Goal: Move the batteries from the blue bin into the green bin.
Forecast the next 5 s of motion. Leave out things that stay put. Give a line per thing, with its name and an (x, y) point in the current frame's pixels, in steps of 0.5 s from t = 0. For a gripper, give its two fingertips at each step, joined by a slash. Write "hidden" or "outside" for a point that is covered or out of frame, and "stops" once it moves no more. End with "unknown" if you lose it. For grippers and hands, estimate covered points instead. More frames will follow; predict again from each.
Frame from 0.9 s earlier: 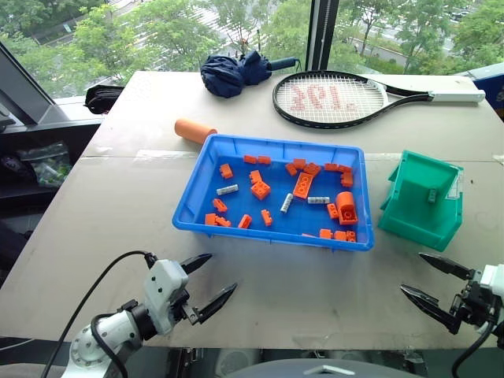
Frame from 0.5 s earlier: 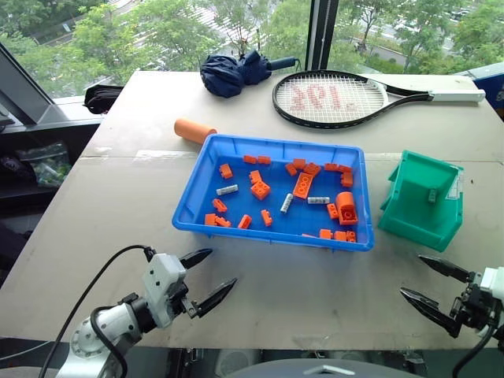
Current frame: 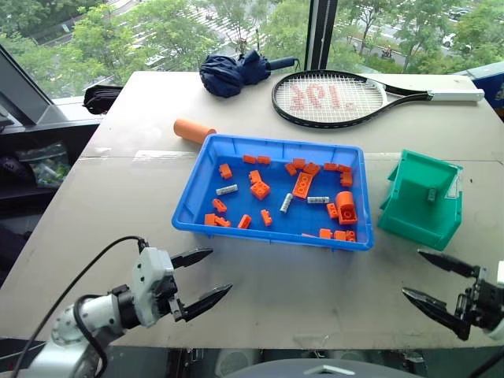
grey AA battery: (318, 200) (316, 200) (314, 198) (337, 164) (415, 172) (398, 192) hidden hidden hidden (407, 195) hidden
grey AA battery: (287, 202) (284, 202) (282, 202) (284, 202) (279, 202) (276, 202) (276, 202) (276, 205) (289, 189) (382, 161) hidden
grey AA battery: (227, 190) (223, 190) (220, 189) (222, 188) hidden (214, 191) (215, 190) (213, 190) (217, 189) stops
long orange toy brick: (302, 185) (300, 184) (298, 184) (300, 183) (295, 183) (292, 183) (292, 183) (291, 183) (296, 183) stops
left gripper: (213, 250)/(232, 284) (223, 196)/(229, 244) (225, 183)/(230, 232) (248, 154)/(253, 208) (284, 129)/(289, 184) (254, 146)/(262, 194) (202, 190)/(212, 231) (188, 197)/(201, 237) (216, 179)/(228, 221) (265, 143)/(275, 186) (246, 136)/(260, 170)
right gripper: (417, 250)/(402, 289) (330, 184)/(320, 221) (311, 188)/(306, 202) (331, 160)/(329, 169) (409, 167)/(406, 175) (397, 138)/(376, 169) (300, 166)/(301, 202) (273, 192)/(276, 213) (290, 182)/(289, 195) (387, 157)/(379, 170) (400, 157)/(376, 181)

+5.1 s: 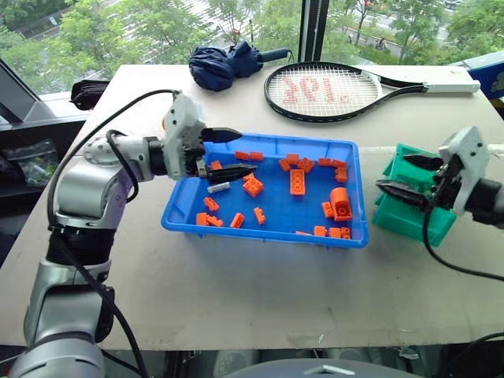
grey AA battery: (218, 187) (220, 187) (217, 186) (223, 190) (257, 169) (291, 192) (287, 192) (292, 192) (291, 198) (342, 188) (429, 176)
long orange toy brick: (298, 182) (299, 182) (296, 182) (296, 182) (298, 182) (303, 181) (302, 177) stops
left gripper: (242, 135)/(257, 167) (217, 165)/(225, 194) (220, 180)/(223, 187) (227, 184)/(230, 191) (259, 161)/(263, 168) (295, 171)/(300, 188) (269, 152)/(272, 183) (217, 183)/(220, 224) (212, 178)/(221, 218) (243, 160)/(249, 204) (285, 136)/(290, 185)
right gripper: (402, 157)/(376, 183) (350, 171)/(329, 206) (344, 167)/(320, 202) (346, 167)/(324, 203) (357, 168)/(332, 201) (365, 175)/(339, 207) (326, 173)/(309, 204) (290, 179)/(278, 209) (288, 191)/(283, 204) (343, 179)/(335, 189) (436, 162)/(421, 173)

